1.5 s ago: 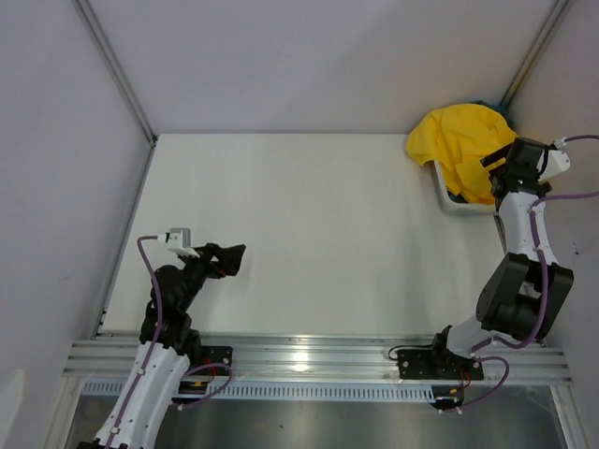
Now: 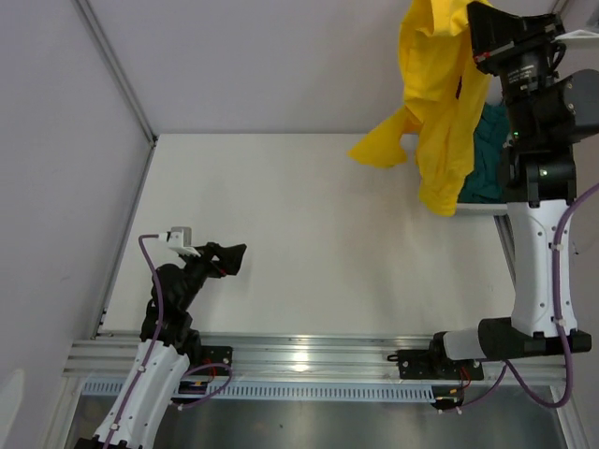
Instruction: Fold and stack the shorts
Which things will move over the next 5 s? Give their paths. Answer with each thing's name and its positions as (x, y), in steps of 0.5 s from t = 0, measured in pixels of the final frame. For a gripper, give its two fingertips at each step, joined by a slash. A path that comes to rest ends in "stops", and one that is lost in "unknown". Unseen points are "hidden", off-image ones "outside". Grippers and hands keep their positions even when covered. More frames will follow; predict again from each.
yellow shorts: (437, 98) (394, 165) (362, 227) (350, 247) (347, 248) (344, 246) (341, 244) (338, 239) (324, 243) (318, 254) (319, 254)
robot's left gripper: (220, 245)/(243, 245) (218, 244)/(242, 244) (217, 243)/(240, 243) (220, 240)/(241, 241) (217, 241)/(239, 241) (209, 249)/(233, 242) (207, 250)/(231, 243) (207, 250)/(231, 243) (218, 244)/(241, 240) (235, 231)/(253, 240) (268, 243)/(286, 259)
robot's right gripper: (473, 2)/(473, 2) (479, 19)/(479, 19) (321, 134)/(321, 134) (287, 206)/(292, 207) (275, 219)/(299, 214) (293, 282)/(311, 268) (303, 280)/(317, 270) (316, 269)/(316, 269) (331, 238)/(331, 238) (347, 243)/(347, 243) (346, 238)/(346, 238)

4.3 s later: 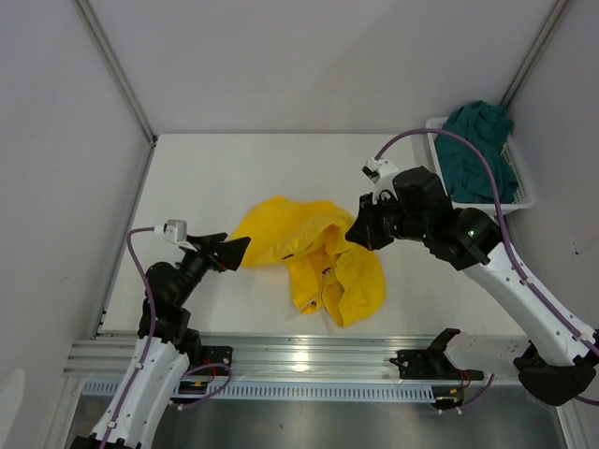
yellow shorts: (317, 254) (319, 254) (320, 254) (321, 252) (323, 240) (331, 223) (360, 220) (363, 212) (365, 211) (347, 221) (320, 236)
robot's left gripper: (227, 234)/(248, 237) (252, 235)/(268, 249) (279, 239)/(300, 259) (287, 236)/(304, 251) (291, 223)/(291, 223) (277, 199)/(278, 200) (285, 234)/(285, 234) (292, 234)/(296, 236) (294, 237)/(294, 237) (236, 161)/(236, 161) (136, 167)/(136, 167)
robot's right gripper: (348, 234)/(348, 234) (343, 245)/(343, 245) (353, 226)/(353, 226) (357, 224)/(357, 224) (367, 222)/(367, 222) (386, 171)/(386, 171) (386, 153)/(386, 153) (395, 145)/(395, 145) (398, 145)/(398, 145) (388, 160)/(388, 160) (408, 188)/(408, 188)

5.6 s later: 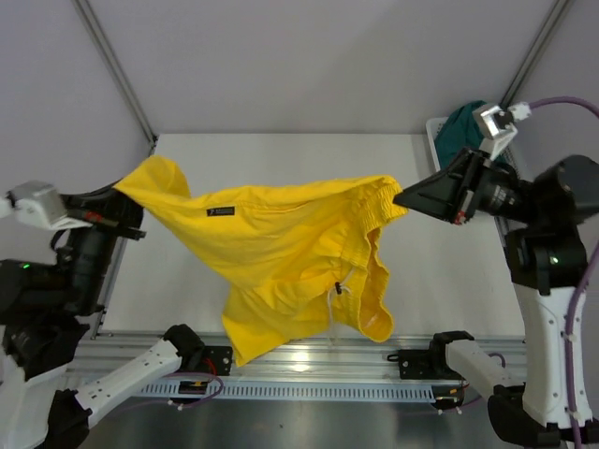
yellow shorts: (290, 253) (287, 220) (266, 220) (283, 268) (315, 244) (317, 222) (326, 203) stops
robot's left gripper: (146, 168)/(146, 168) (207, 147)/(207, 147) (62, 183)/(62, 183) (207, 142)/(207, 142) (252, 173)/(252, 173) (275, 126)/(275, 126) (250, 125)/(280, 123) (225, 157)/(257, 152) (235, 229)/(265, 225) (228, 255)/(255, 249) (230, 270)/(255, 262)
robot's right gripper: (394, 191)/(394, 191) (377, 159)/(377, 159) (430, 236)/(430, 236) (372, 173)/(372, 173) (369, 180)/(369, 180) (388, 153)/(388, 153) (396, 145)/(414, 158) (390, 204)/(411, 212) (393, 232)/(411, 239) (391, 232)/(413, 244) (397, 228)/(407, 237)

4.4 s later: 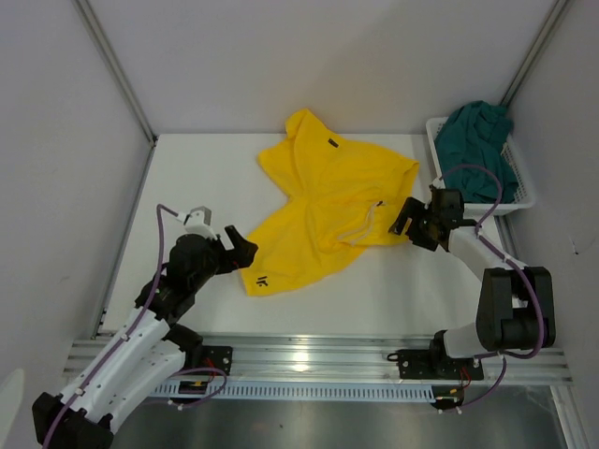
yellow shorts: (326, 204) (326, 204) (327, 200) (328, 199) (328, 198) (329, 199) (340, 198) (340, 208) (339, 211) (337, 211) (334, 207)
robot's left gripper: (228, 252)/(255, 246) (230, 269)/(255, 261) (239, 284)/(264, 278) (248, 291)/(270, 283) (257, 294)/(276, 288) (268, 287)/(268, 287) (250, 257)/(250, 257) (238, 259)/(238, 259) (247, 270)/(248, 270) (247, 285)/(268, 282) (255, 292)/(276, 290)
robot's right gripper: (391, 230)/(413, 241) (396, 229)/(408, 239) (408, 225)/(408, 225) (408, 224)/(408, 224) (408, 224)/(408, 224) (408, 225)/(408, 225) (428, 232)/(428, 232) (432, 241)/(432, 241) (417, 210)/(425, 216) (413, 217)/(421, 224) (412, 223)/(412, 223)

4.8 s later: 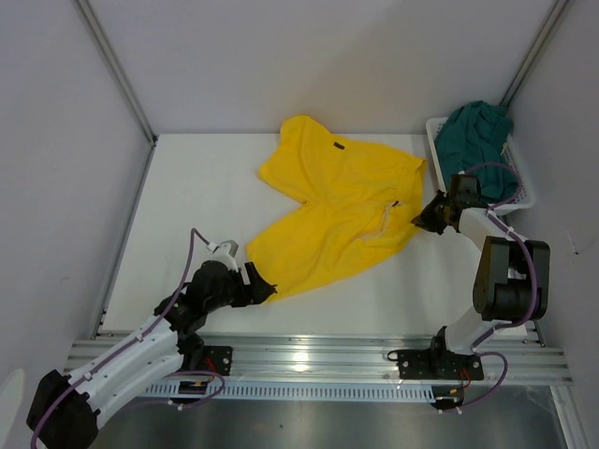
yellow shorts: (334, 208) (333, 206) (333, 204) (333, 202) (332, 202) (332, 202) (332, 202) (334, 201) (340, 201) (331, 221) (322, 239)
robot's left gripper: (252, 291)/(273, 288) (258, 293)/(278, 290) (263, 292)/(263, 292) (250, 269)/(250, 269) (251, 271)/(251, 271) (251, 270)/(251, 270) (251, 270)/(251, 270) (250, 267)/(250, 267) (240, 240)/(240, 240) (204, 212)/(204, 212) (212, 224)/(214, 224)
robot's right gripper: (414, 222)/(414, 222) (410, 223)/(410, 223) (404, 219)/(408, 222) (406, 226)/(418, 234) (402, 238)/(415, 248) (401, 228)/(415, 240) (403, 232)/(409, 238) (411, 235)/(413, 237) (416, 243)/(416, 243) (406, 252)/(406, 252) (410, 237)/(410, 237)

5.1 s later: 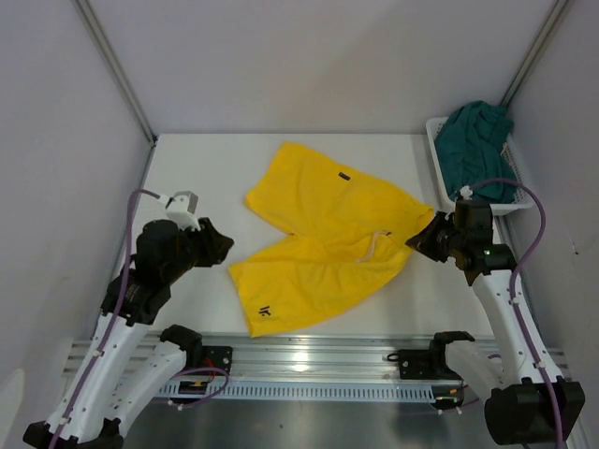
yellow shorts: (322, 239) (324, 238) (325, 237) (327, 236) (327, 236) (327, 236) (328, 226) (315, 229) (307, 229) (308, 223) (317, 205)
robot's left gripper: (222, 241)/(232, 240) (250, 278)/(272, 282) (250, 306)/(271, 302) (260, 319)/(281, 315) (267, 311)/(272, 310) (276, 307)/(276, 307) (252, 261)/(252, 261) (225, 222)/(225, 222) (225, 195)/(225, 195) (238, 168)/(238, 168) (256, 138)/(256, 138)
robot's right gripper: (410, 243)/(410, 243) (414, 241)/(414, 241) (413, 239)/(413, 239) (413, 241)/(413, 241) (413, 241)/(413, 241) (412, 240)/(412, 240) (408, 259)/(408, 259) (404, 270)/(404, 270) (408, 265)/(408, 265) (407, 260)/(407, 260) (418, 233)/(418, 233)

